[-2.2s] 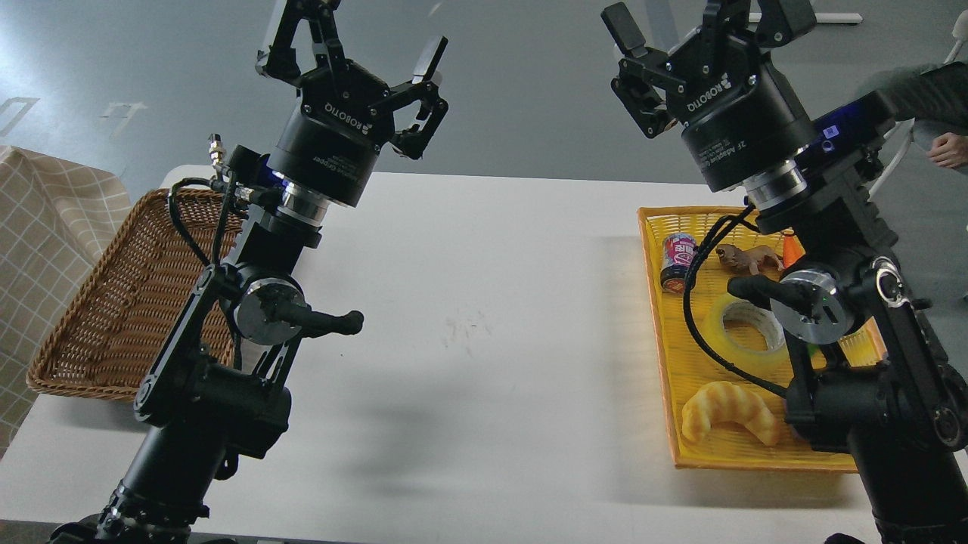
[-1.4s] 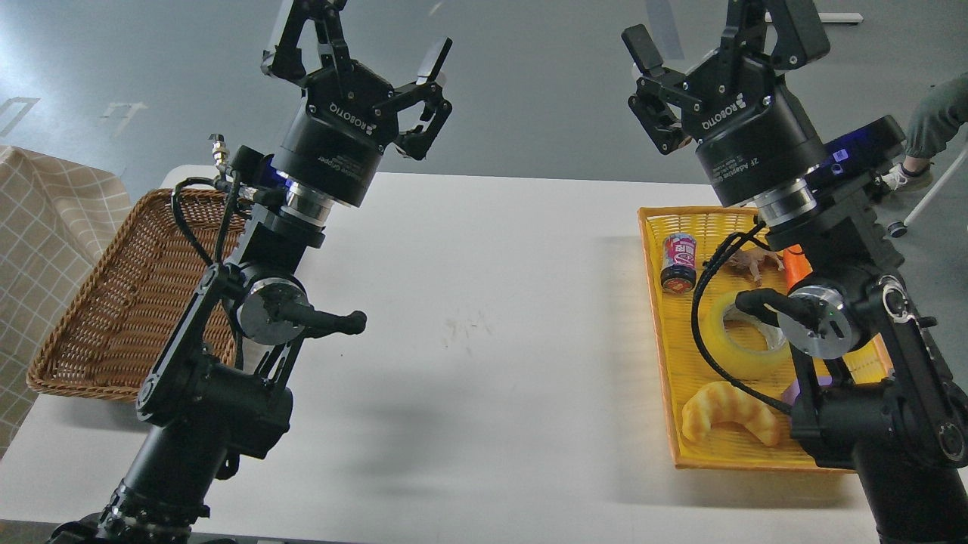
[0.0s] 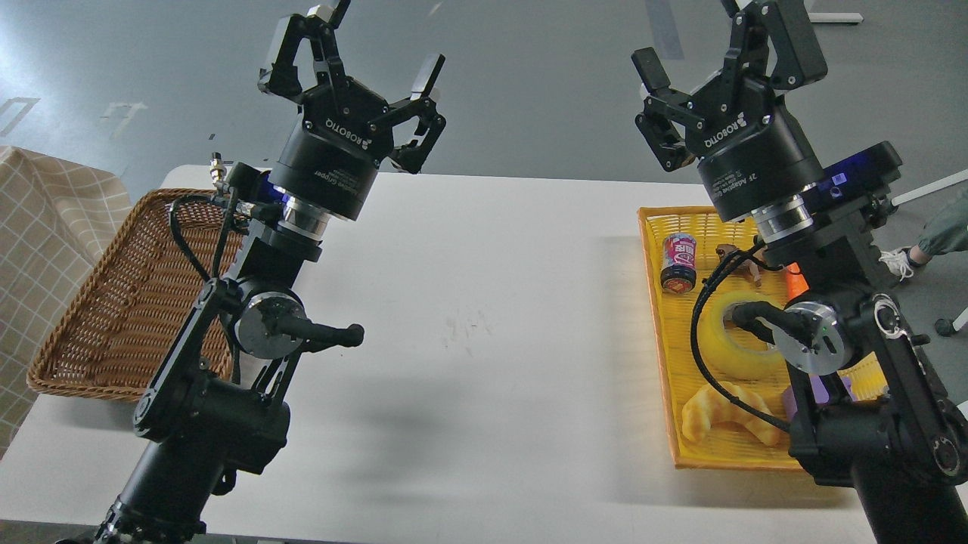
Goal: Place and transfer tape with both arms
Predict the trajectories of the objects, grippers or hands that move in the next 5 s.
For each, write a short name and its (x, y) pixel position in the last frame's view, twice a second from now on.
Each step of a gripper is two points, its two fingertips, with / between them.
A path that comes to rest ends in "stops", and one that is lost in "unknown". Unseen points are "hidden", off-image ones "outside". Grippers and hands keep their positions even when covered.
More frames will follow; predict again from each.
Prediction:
robot's left gripper: outside/(431, 51) outside/(430, 53) outside/(422, 53) outside/(418, 59) (336, 2)/(417, 63) (335, 10)/(416, 71) (336, 17)/(416, 76) (341, 23)/(419, 82) stops
robot's right gripper: outside/(645, 45) outside/(629, 50) (677, 6)/(633, 78) (755, 107)/(773, 153) (789, 234)/(835, 255) (784, 283)/(837, 296) (763, 318)/(814, 324) (767, 318)/(818, 323) (762, 316)/(810, 322) (751, 305)/(801, 314) (750, 316)/(800, 325)

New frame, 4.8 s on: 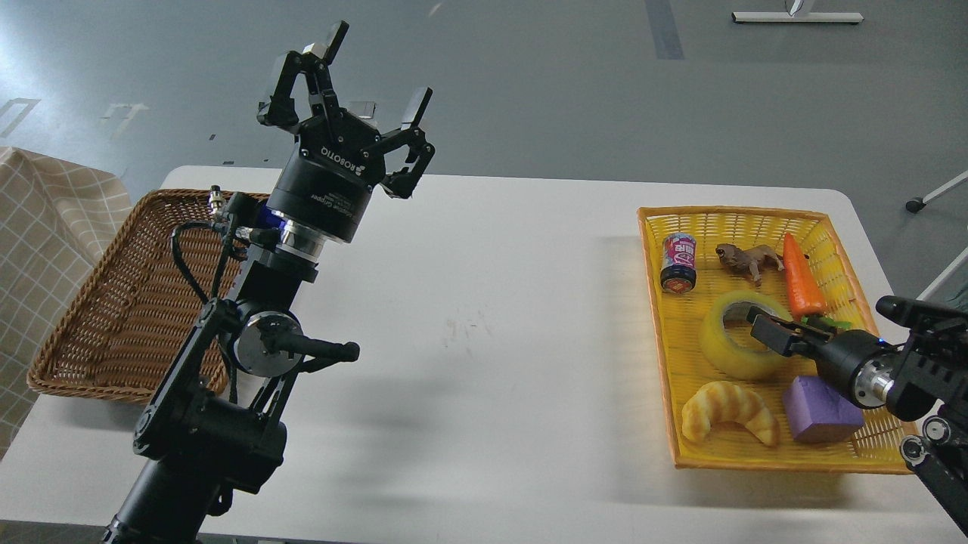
yellow tape roll: (749, 334) (749, 334) (749, 334) (749, 334) (746, 334) (735, 335) (735, 335) (742, 340) (747, 331) (701, 265) (569, 183)
robot's left gripper: (341, 26)/(419, 85) (341, 37)/(418, 95) (340, 40)/(417, 97) (341, 45)/(416, 101) (336, 43)/(413, 99) (336, 51)/(412, 106) (338, 59)/(413, 114) (340, 65)/(414, 120) stops
robot's right gripper: (750, 313)/(802, 323) (748, 310)/(799, 318) (748, 297)/(797, 306) (750, 317)/(802, 327) (737, 304)/(786, 314) (737, 325)/(786, 331) (753, 331)/(784, 330) (762, 336)/(775, 335) (774, 332)/(787, 331) (770, 234)/(776, 234) (598, 167)/(603, 166)

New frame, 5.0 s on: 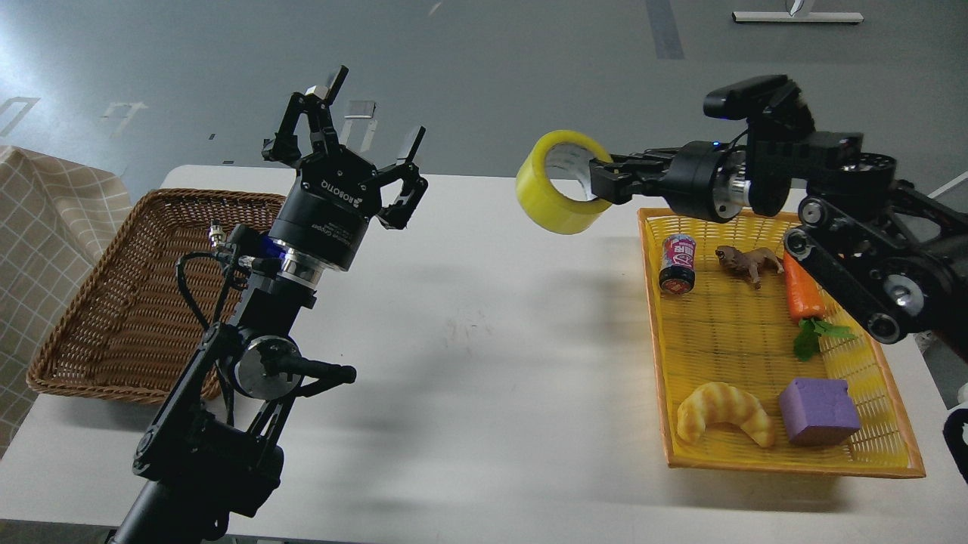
yellow tape roll: (566, 181) (463, 258) (482, 287) (479, 304) stops
robot's left gripper: (340, 71)/(412, 124) (328, 67)/(402, 120) (311, 72)/(385, 122) (302, 75)/(377, 126) (303, 78)/(377, 128) (289, 60)/(358, 117) (289, 45)/(354, 106) (311, 37)/(371, 98) (337, 35)/(383, 96) (317, 24)/(367, 84) (349, 29)/(394, 90)
robot's right gripper: (592, 168)/(597, 167) (482, 246)/(486, 243) (497, 273)/(508, 266) (483, 255)/(517, 239) (471, 197)/(519, 185) (479, 114)/(516, 133) outside/(635, 17) outside outside/(707, 24) outside/(701, 20) outside/(705, 34)

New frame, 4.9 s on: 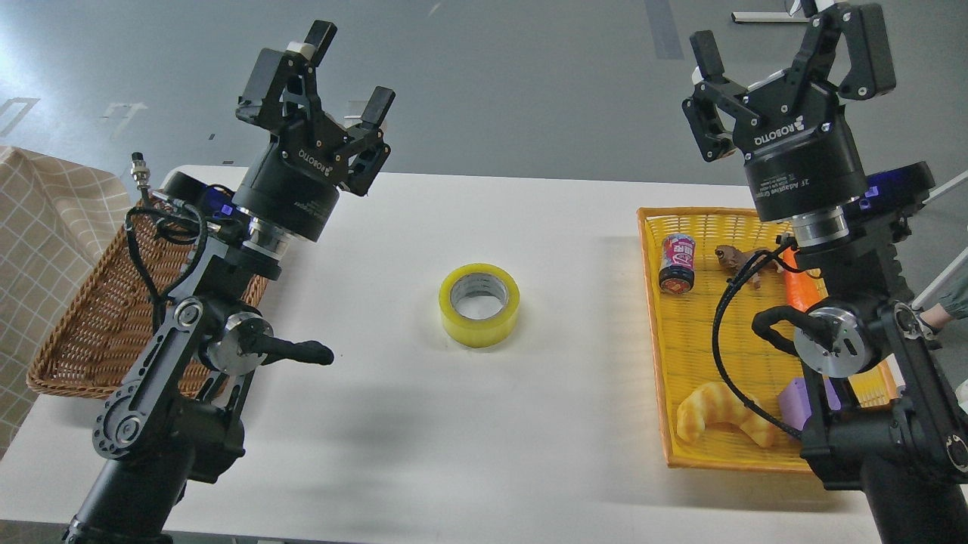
robot's left gripper: (327, 25)/(383, 86) (489, 95)/(453, 111) (545, 215)/(496, 197) (499, 264)/(454, 237) (475, 262)/(431, 234) (488, 267)/(443, 244) (485, 262)/(440, 239) (498, 289)/(456, 261) (484, 288)/(441, 261) (478, 290)/(438, 266) (475, 293)/(451, 277)
robot's right gripper: outside/(705, 28) outside/(712, 22) outside/(714, 4) outside outside outside/(718, 7) outside/(716, 16) outside/(719, 17) outside/(728, 17) outside/(724, 29) outside/(720, 34)

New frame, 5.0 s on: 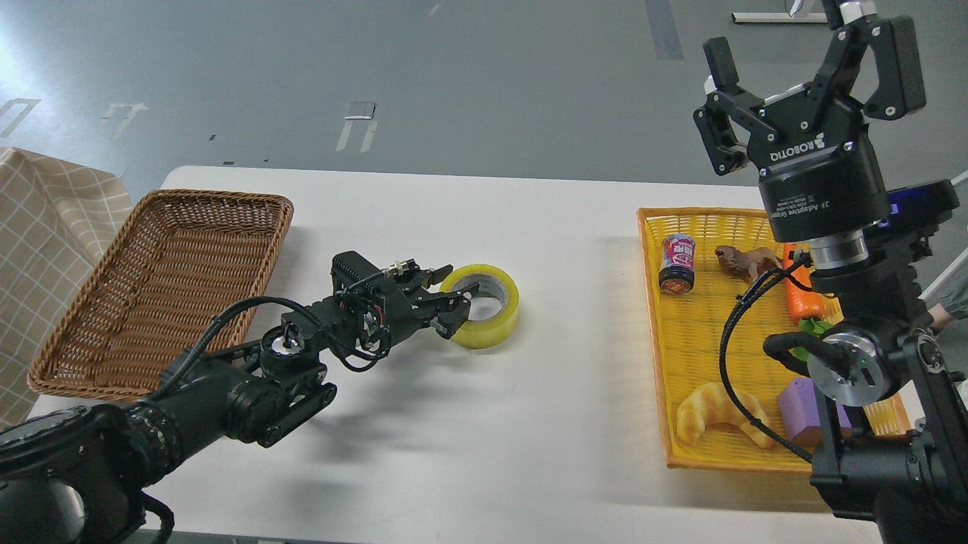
yellow tape roll: (478, 305) (486, 301) (495, 296) (458, 262) (368, 227) (279, 193) (211, 207) (176, 242) (169, 257) (170, 266) (173, 273)
robot's left gripper: (475, 294)/(451, 278) (473, 298)/(461, 290) (474, 279)/(474, 279) (459, 236)/(459, 236) (365, 169)/(365, 169) (275, 148)/(275, 148) (170, 180)/(169, 179) (144, 214)/(139, 212) (141, 235)/(132, 232) (171, 250)/(120, 235) (185, 202)/(129, 200)
robot's right gripper: outside/(720, 34) outside/(721, 39) outside/(722, 45) outside/(724, 48) outside/(723, 48) outside/(719, 51) outside/(713, 57) (808, 4)/(712, 63) (806, 6)/(711, 65) (804, 15)/(711, 73) (810, 15)/(717, 72)

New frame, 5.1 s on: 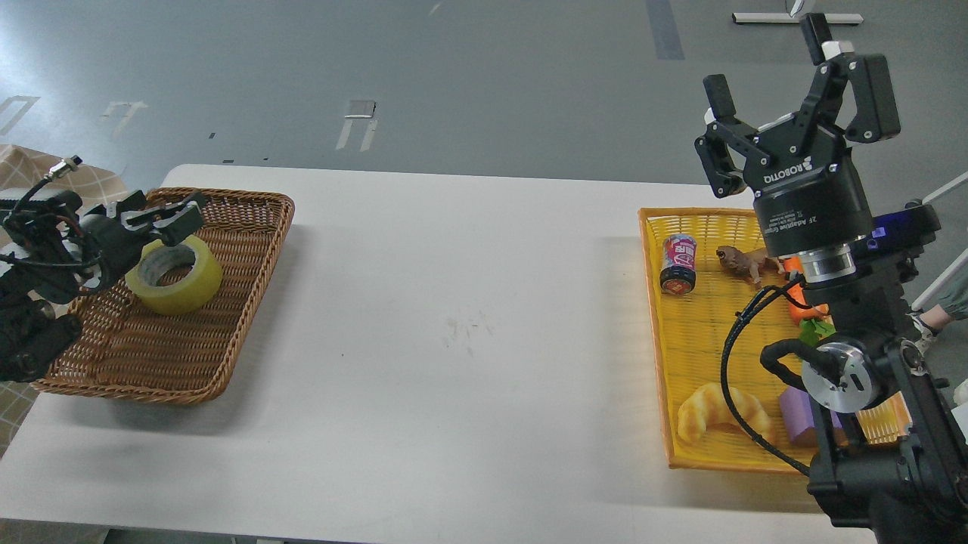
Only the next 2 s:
robot's left gripper: (202, 193)/(148, 193) (267, 88)/(239, 121) outside/(306, 35) outside/(377, 26) outside
robot's right gripper: (812, 15)/(719, 72) (810, 20)/(715, 79) (835, 15)/(734, 74) outside/(712, 39) outside/(691, 12)

